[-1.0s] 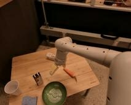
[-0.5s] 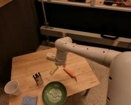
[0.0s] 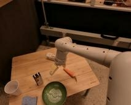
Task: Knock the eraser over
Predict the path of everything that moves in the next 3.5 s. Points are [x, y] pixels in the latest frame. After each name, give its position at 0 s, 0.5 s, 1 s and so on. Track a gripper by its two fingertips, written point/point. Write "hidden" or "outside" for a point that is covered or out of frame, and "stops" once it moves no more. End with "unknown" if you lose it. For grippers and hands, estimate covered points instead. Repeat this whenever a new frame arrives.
robot's right gripper: [63, 68]/[52, 75] [63, 68]/[52, 75] [63, 68]/[52, 75] [59, 68]/[53, 74] [51, 71]/[51, 72] [48, 78]/[48, 79] [46, 85]/[46, 86] [42, 83]/[41, 84]

